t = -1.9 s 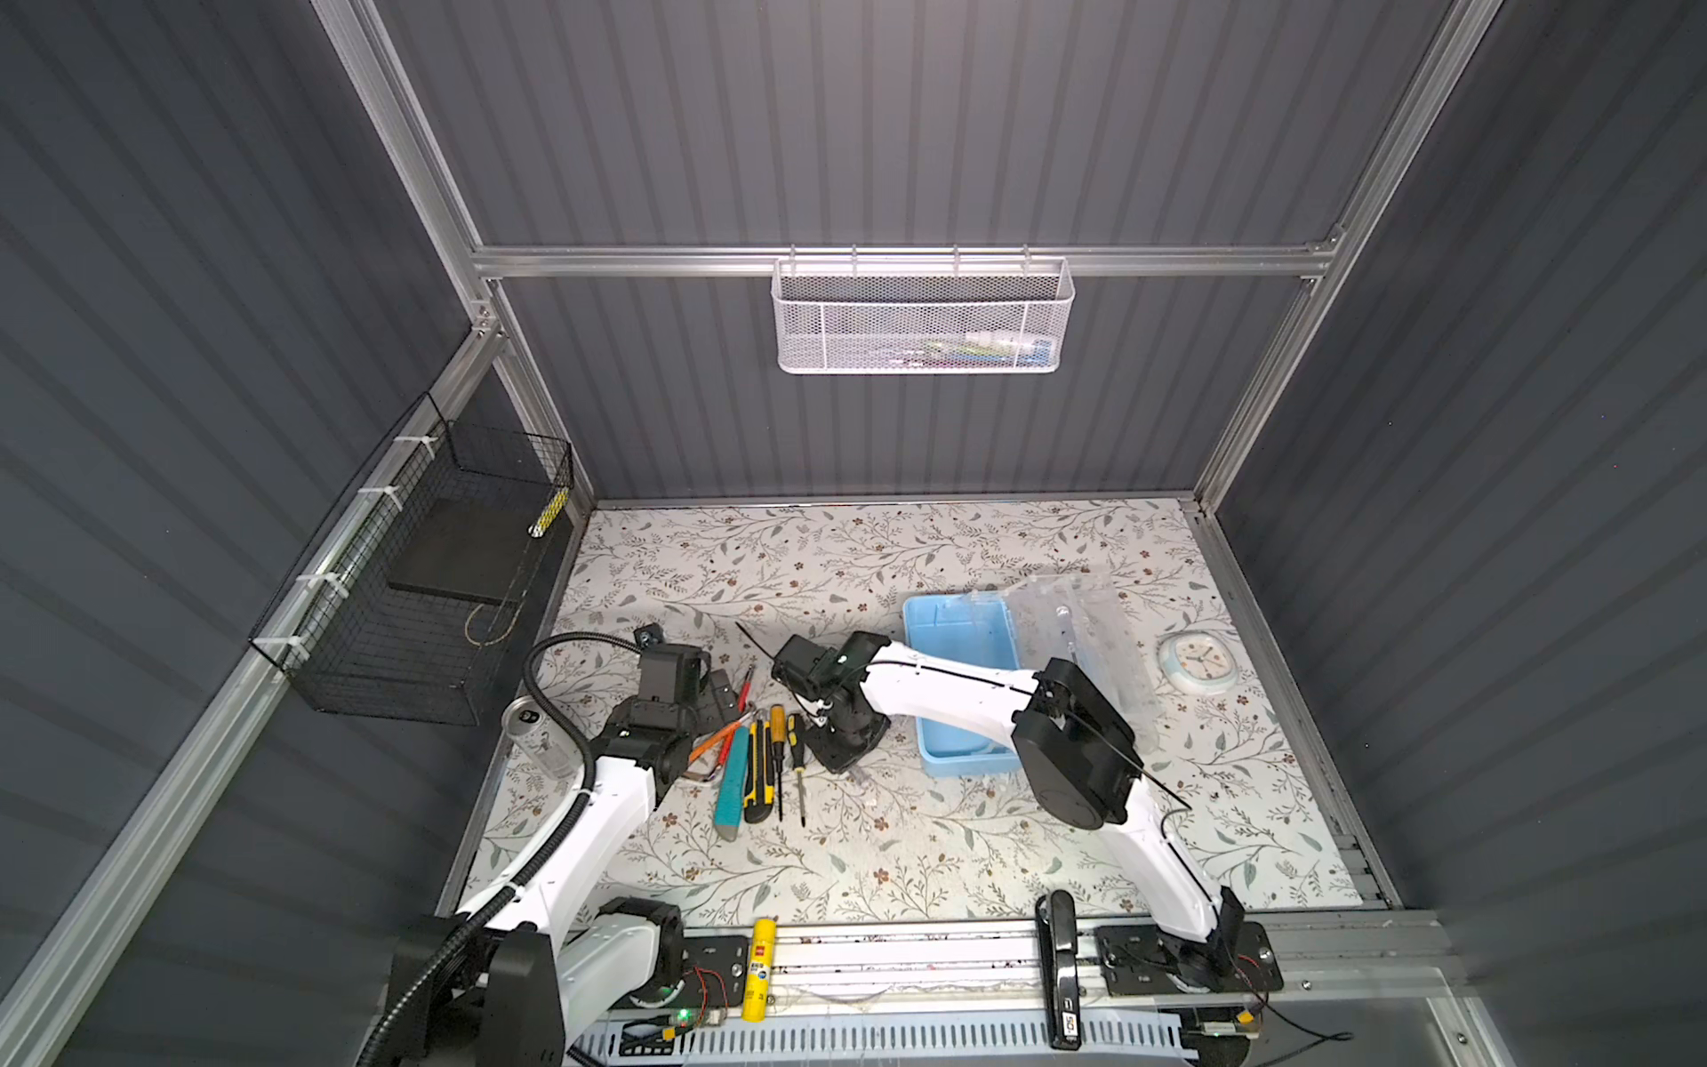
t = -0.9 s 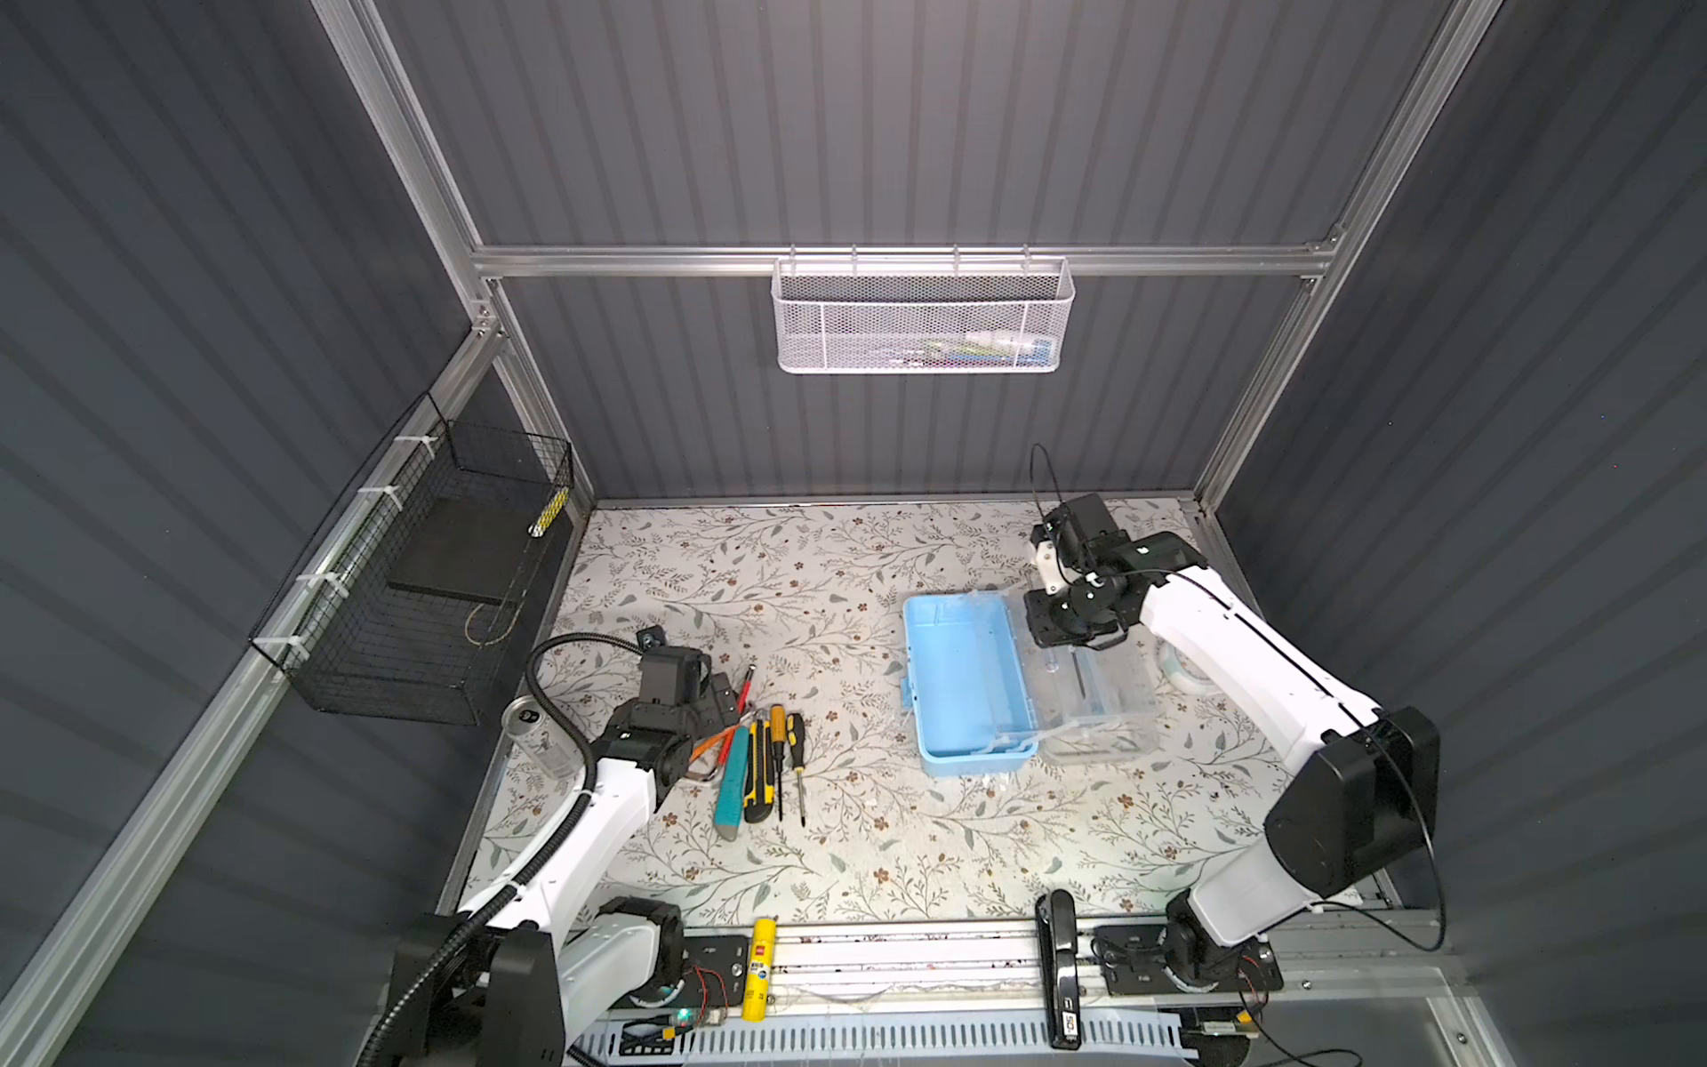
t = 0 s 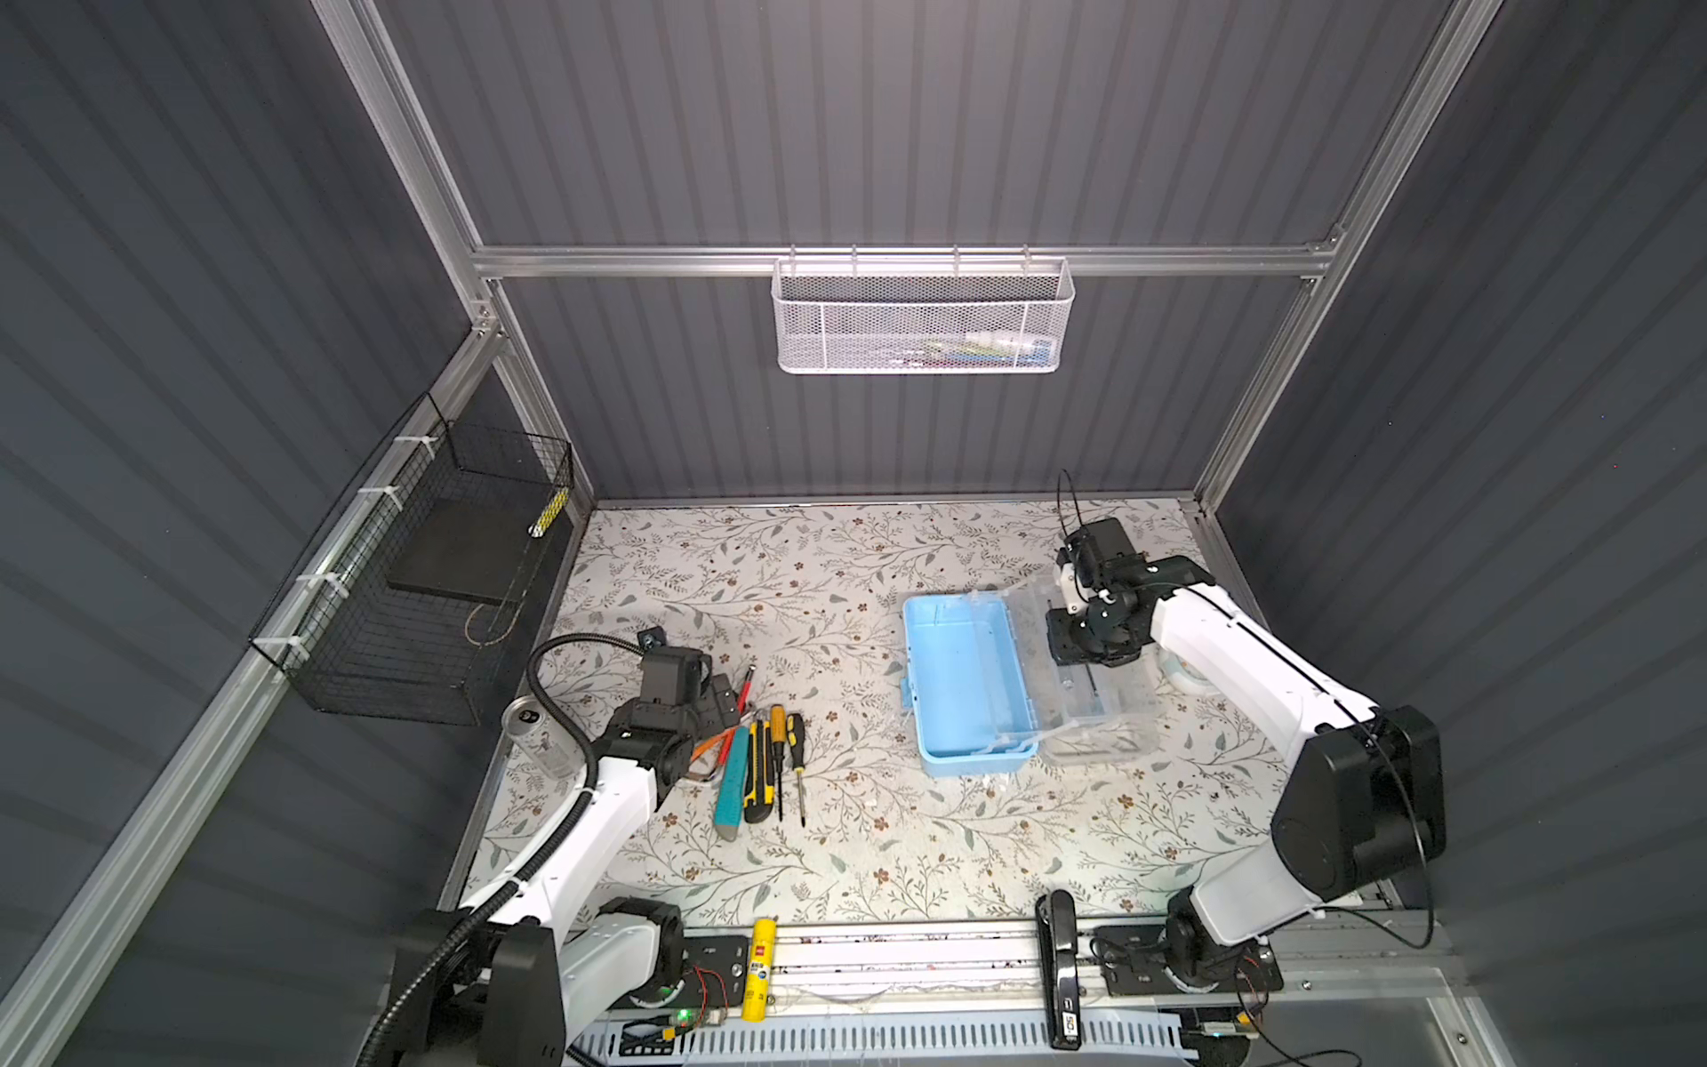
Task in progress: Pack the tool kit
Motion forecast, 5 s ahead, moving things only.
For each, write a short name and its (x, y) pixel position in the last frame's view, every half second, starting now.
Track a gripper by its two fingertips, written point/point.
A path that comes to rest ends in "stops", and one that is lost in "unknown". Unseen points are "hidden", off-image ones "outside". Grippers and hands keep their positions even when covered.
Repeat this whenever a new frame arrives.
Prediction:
black and yellow screwdriver: (800, 763) (800, 763) (800, 763) (800, 763) (806, 759) (834, 742) (945, 652) (1071, 642) (1107, 640) stops
right gripper: (1075, 664)/(1094, 662) (936, 654)/(957, 656) (806, 731)/(827, 739) (794, 746)/(815, 750) (797, 744)/(810, 744) (822, 731)/(835, 729) (935, 638)/(948, 636) (1063, 629)/(1076, 628) (1099, 625)/(1112, 625) (1091, 626)/(1104, 626) (1083, 624)/(1107, 624)

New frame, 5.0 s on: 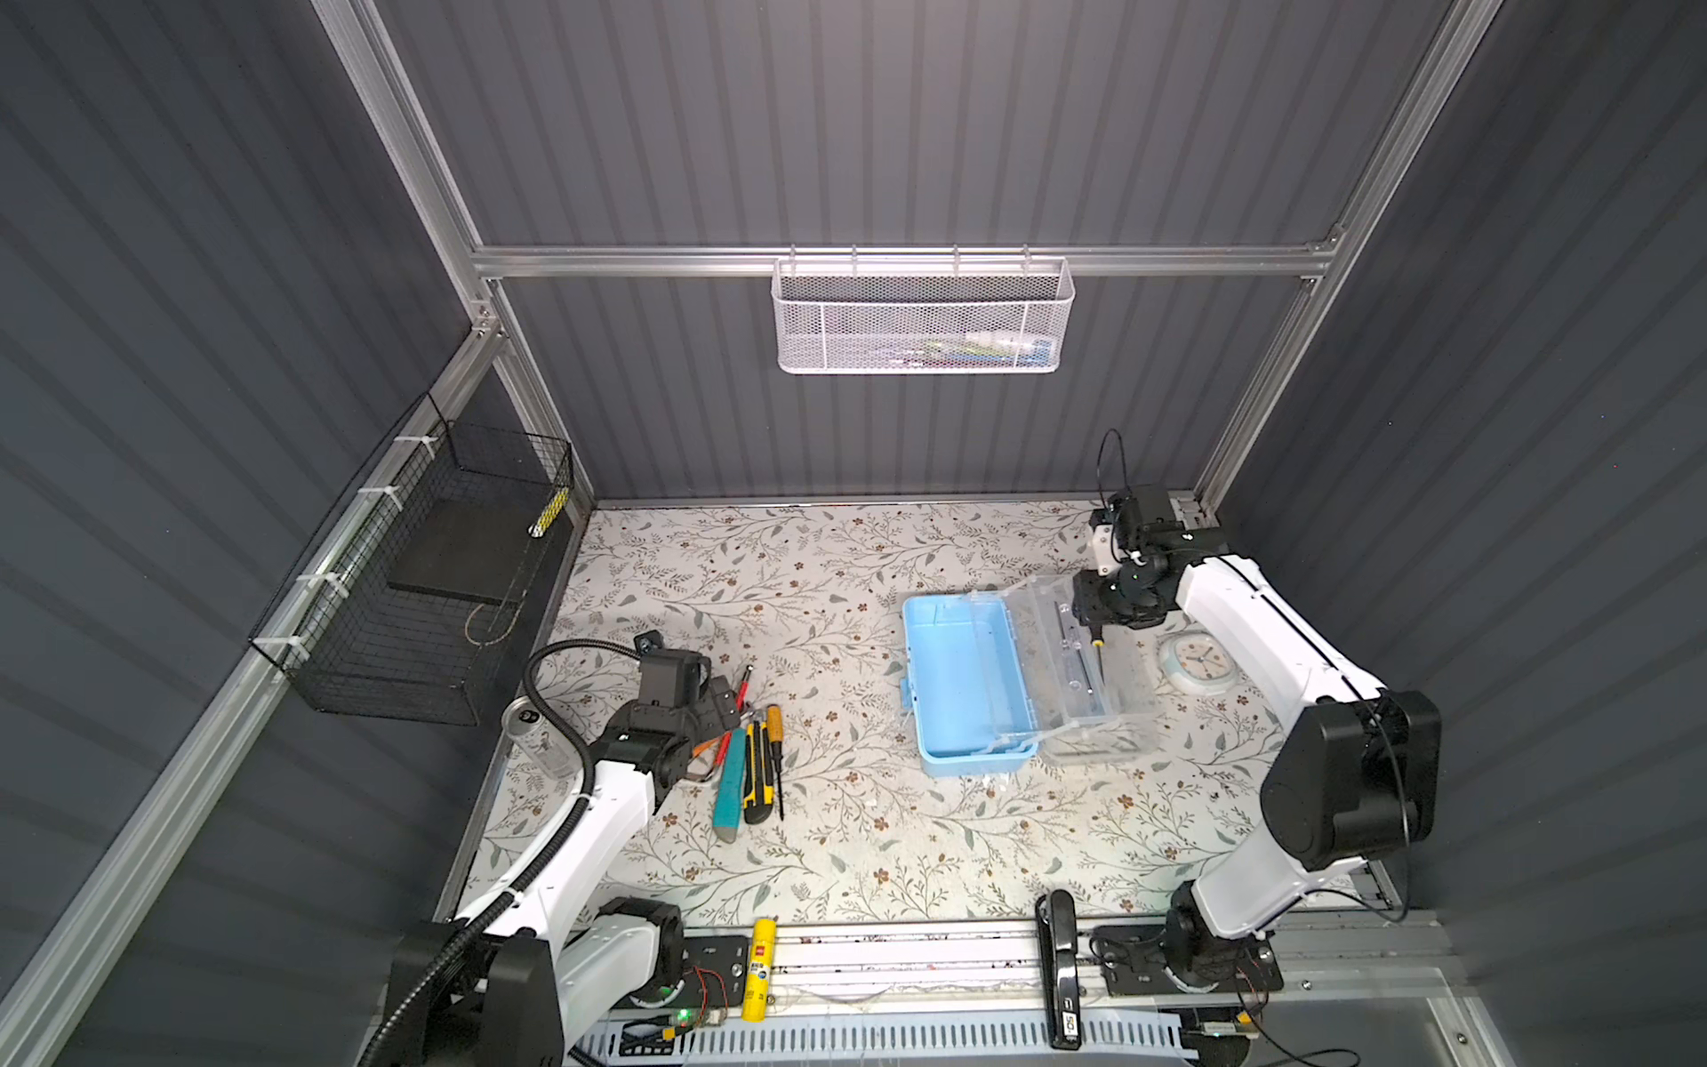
orange-handled screwdriver: (779, 758) (779, 758) (779, 758) (779, 758) (783, 758) (804, 758) (821, 761) (835, 769) (846, 762) (850, 760) (860, 753)
right gripper: (1083, 624)/(1107, 624) (865, 664)/(887, 672) (783, 719)/(805, 730) (769, 730)/(790, 739) (775, 733)/(792, 735) (796, 715)/(815, 718) (814, 720)/(835, 723) (829, 760)/(850, 763) (839, 755)/(860, 754) (842, 744)/(857, 743) (843, 737)/(856, 735)

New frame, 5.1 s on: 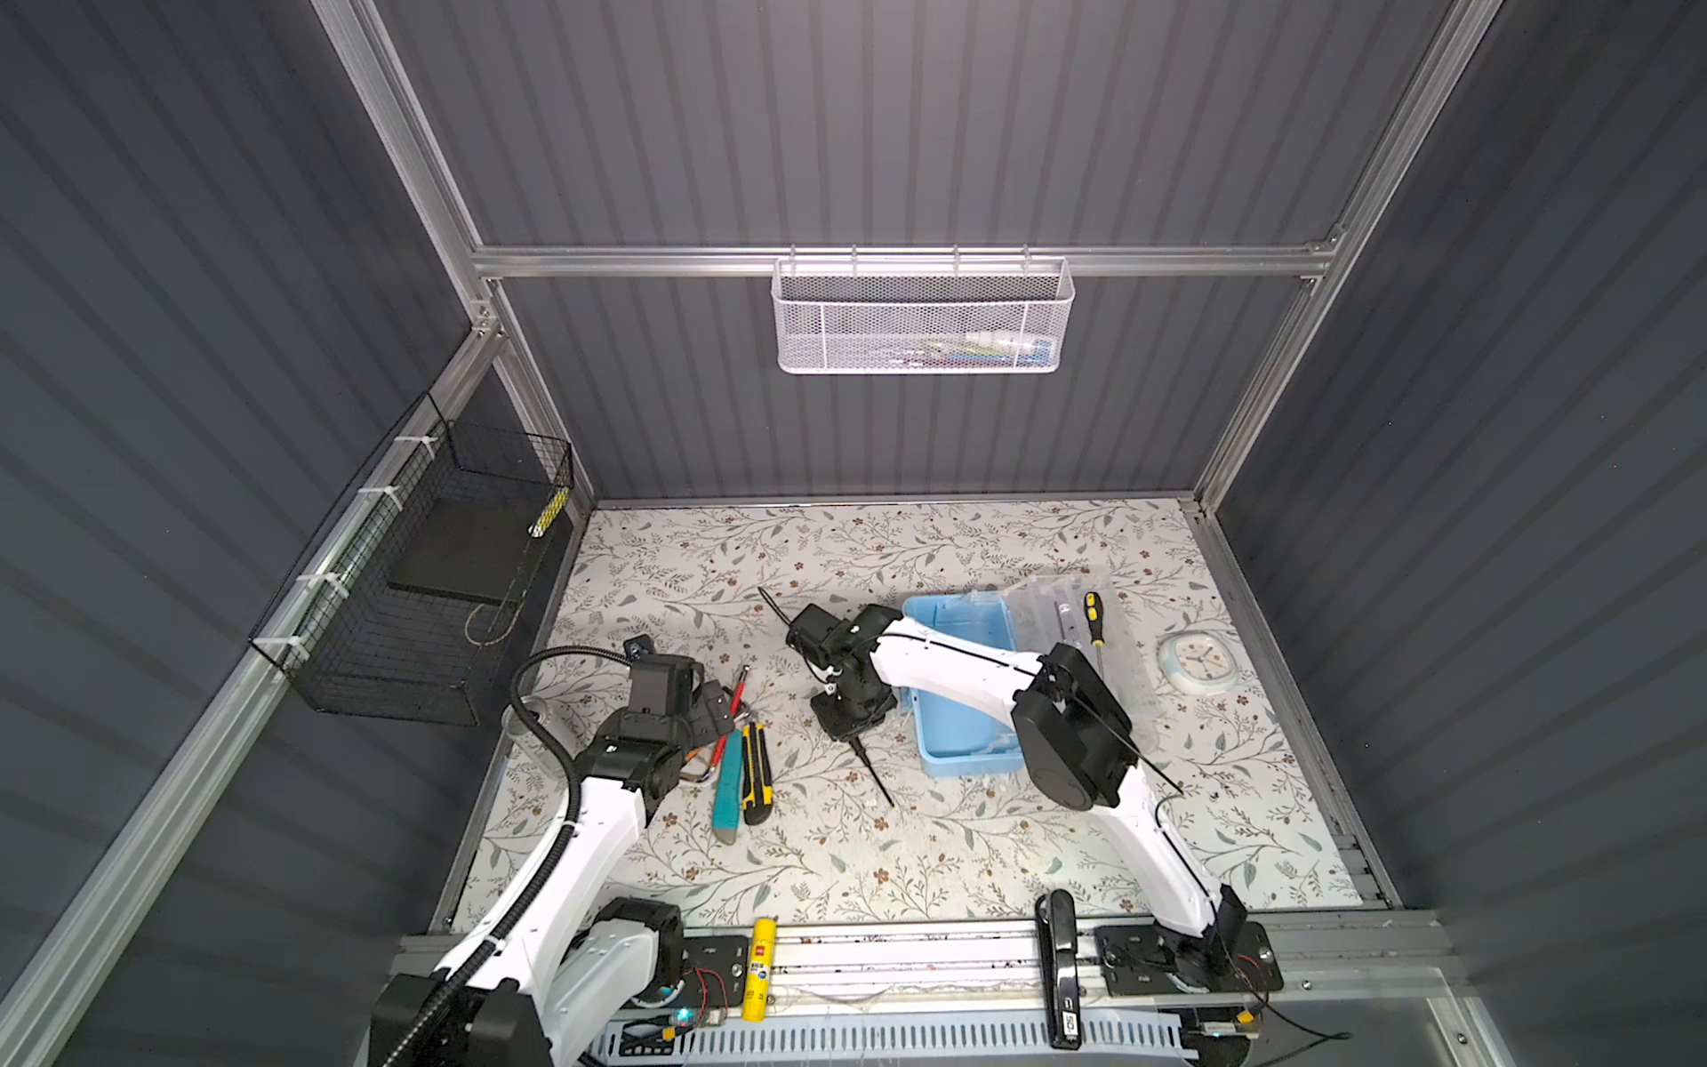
orange-handled screwdriver: (862, 752) (934, 667) (1099, 644) (1118, 643) stops
orange hex key: (717, 739) (712, 742) (705, 747) (700, 749) (693, 756) (690, 760) (703, 750) (709, 749) (707, 752) hidden hidden
left gripper: (720, 734)/(736, 718) (728, 731)/(744, 715) (731, 726)/(749, 712) (733, 723)/(752, 712) (735, 723)/(753, 712) (734, 725)/(753, 713) (727, 730)/(746, 714) (722, 740)/(741, 723) (723, 756)/(741, 737) stops
right gripper: (843, 736)/(856, 734) (915, 643)/(931, 640) (1085, 625)/(1101, 625) (1107, 629)/(1123, 629) (1105, 630)/(1124, 630) (1052, 648)/(1076, 650) (912, 705)/(936, 712) (853, 740)/(878, 748) (829, 747)/(853, 755) (792, 751)/(816, 758) (775, 759)/(799, 765)

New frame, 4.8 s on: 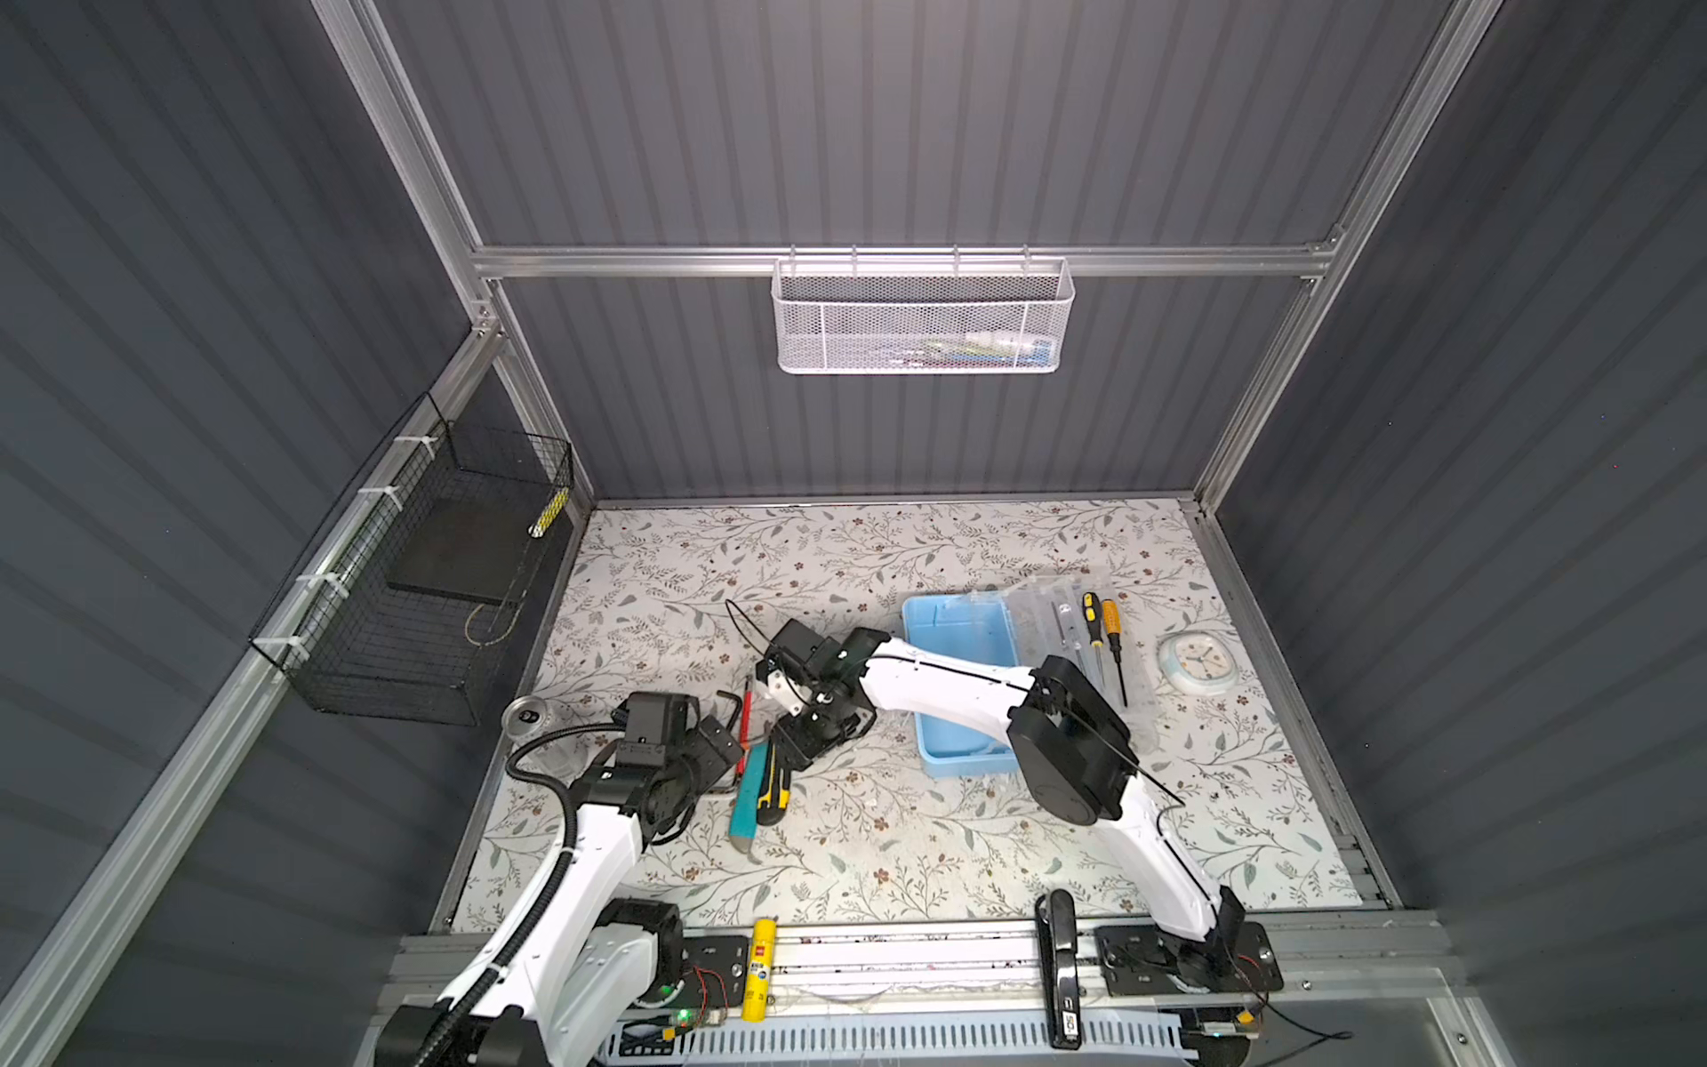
yellow and black utility knife: (776, 774) (776, 774) (776, 774) (776, 774) (798, 774) (818, 753) (831, 740) (832, 741) (834, 740) (845, 714) (913, 671)
right gripper: (776, 760)/(800, 766) (773, 758)/(798, 763) (803, 739)/(827, 744) (778, 754)/(800, 759) (787, 760)/(811, 760) (804, 741)/(828, 737) (819, 748)/(843, 738) (822, 751)/(845, 740) (824, 750)/(847, 738) (837, 723)/(858, 711) (904, 677)/(927, 670)

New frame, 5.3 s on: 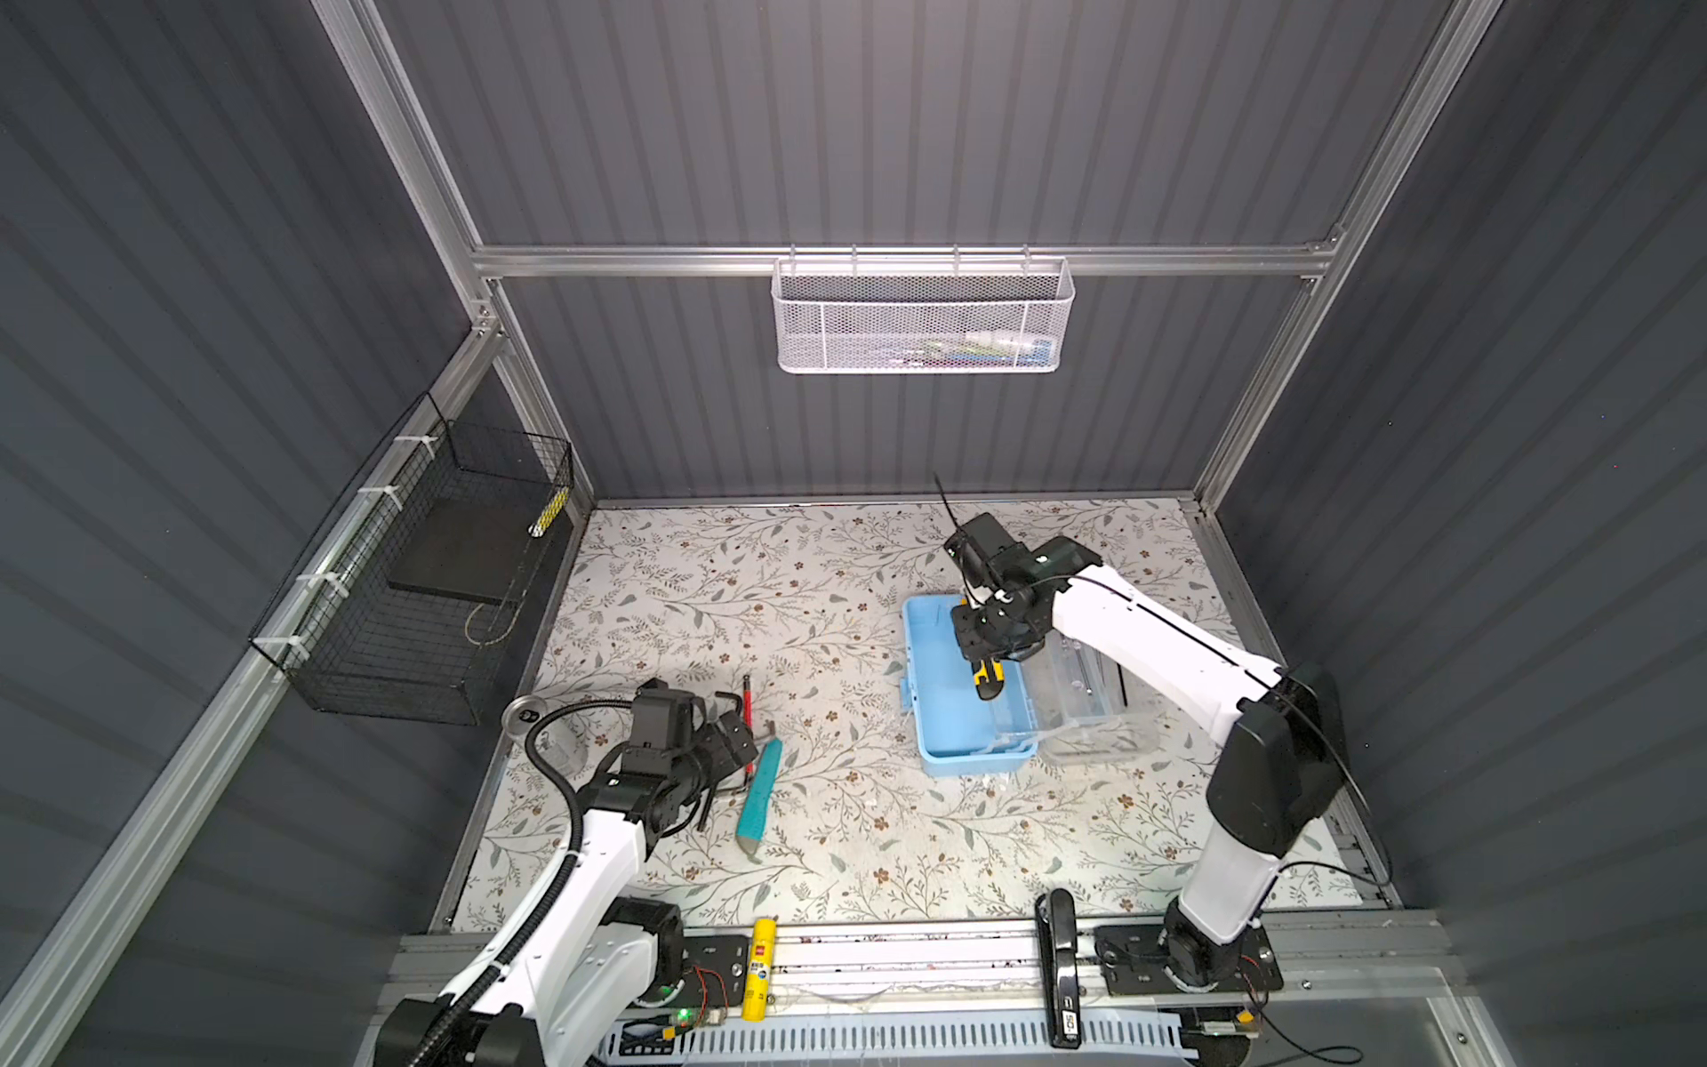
teal utility knife: (760, 795) (760, 795) (760, 795) (760, 795) (760, 795) (760, 795) (778, 797) (798, 794) (809, 788) (811, 782) (848, 707)
left gripper: (744, 760)/(757, 744) (743, 754)/(756, 738) (740, 751)/(753, 735) (727, 747)/(742, 730) (702, 742)/(719, 723) (681, 742)/(700, 723) (682, 742)/(702, 721) (688, 740)/(709, 719) stops
right gripper: (968, 659)/(992, 656) (991, 666)/(1015, 664) (990, 670)/(1016, 667) (924, 686)/(950, 689) (785, 747)/(807, 758) (749, 794)/(773, 800) (768, 813)/(792, 807) (796, 818)/(819, 802) (809, 814)/(832, 795) (811, 806)/(832, 787) (851, 736)/(872, 720)

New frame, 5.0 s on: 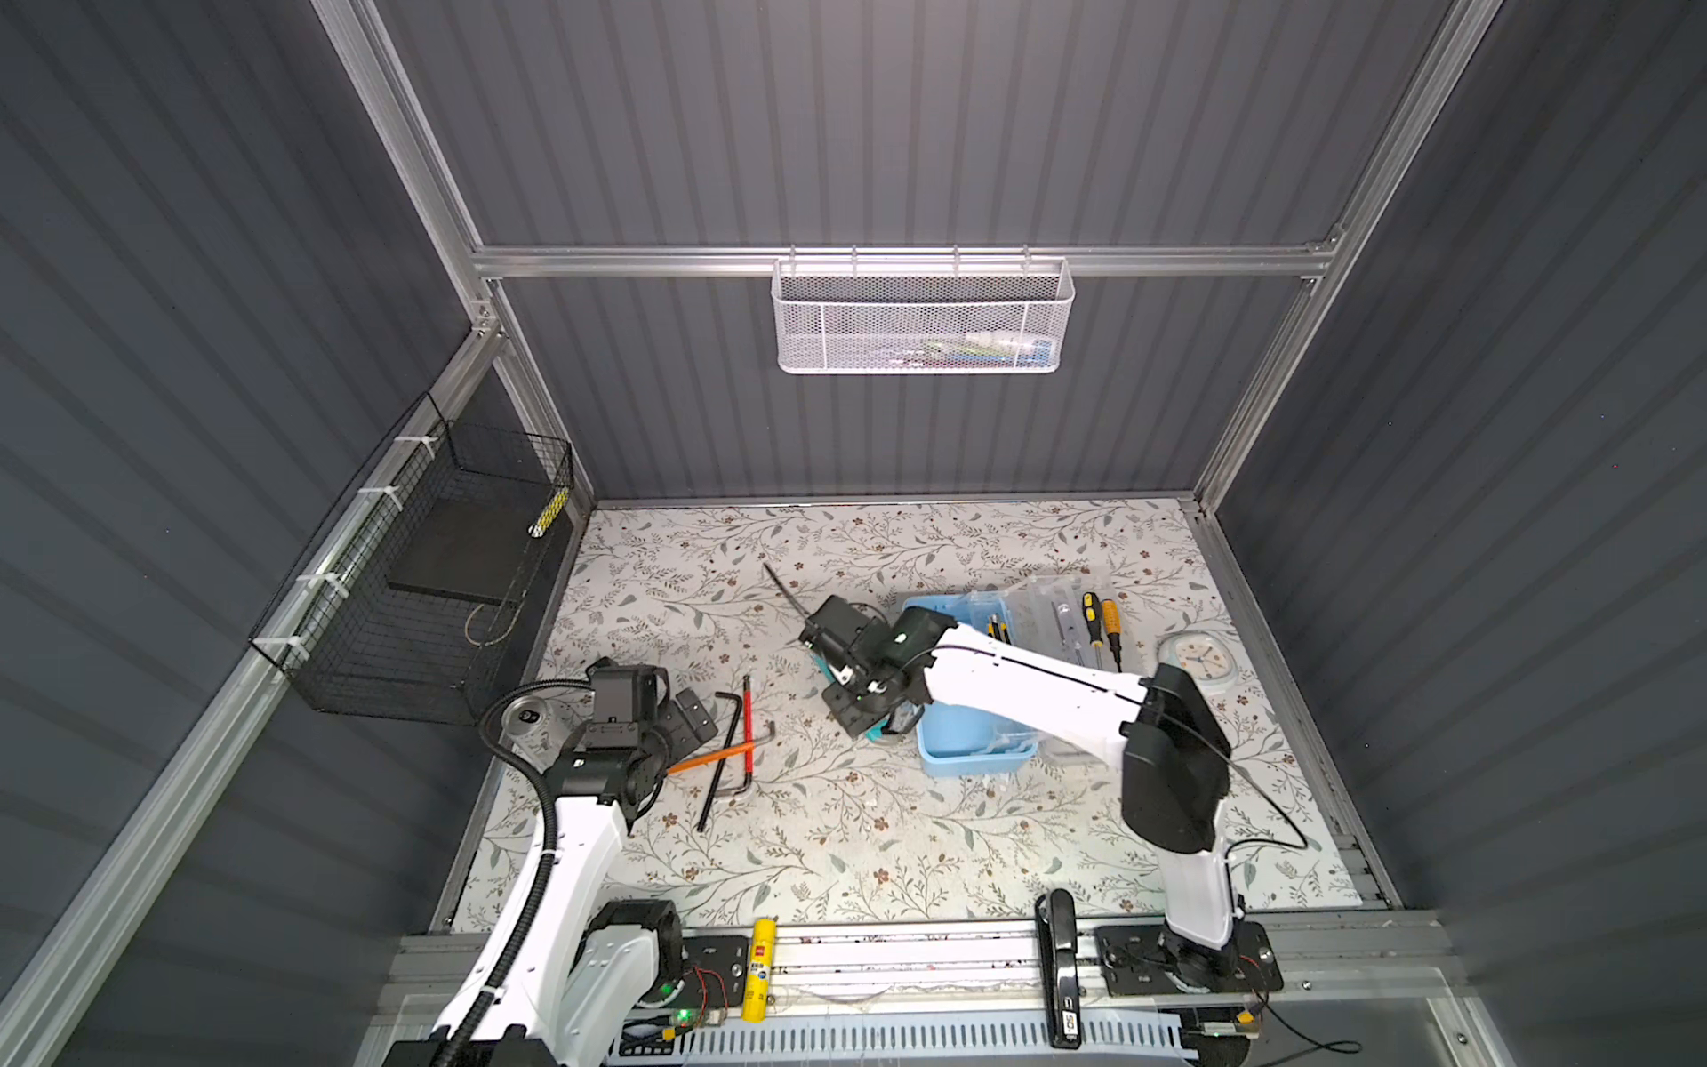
teal utility knife: (851, 702) (927, 667) (996, 652) (1027, 646) (1038, 650) stops
left gripper: (699, 744)/(717, 726) (701, 745)/(718, 727) (703, 746)/(720, 728) (704, 747)/(720, 728) (704, 747)/(720, 728) (698, 739)/(715, 721) (689, 727)/(706, 708) (679, 715)/(698, 696) stops
right gripper: (853, 731)/(875, 715) (923, 698)/(945, 686) (988, 678)/(1011, 670) (1013, 670)/(1039, 664) (987, 670)/(1019, 664) (921, 690)/(951, 686) (837, 724)/(866, 724) (753, 759)/(780, 761) (742, 766)/(767, 769) (749, 767)/(772, 770) (756, 768)/(778, 771)

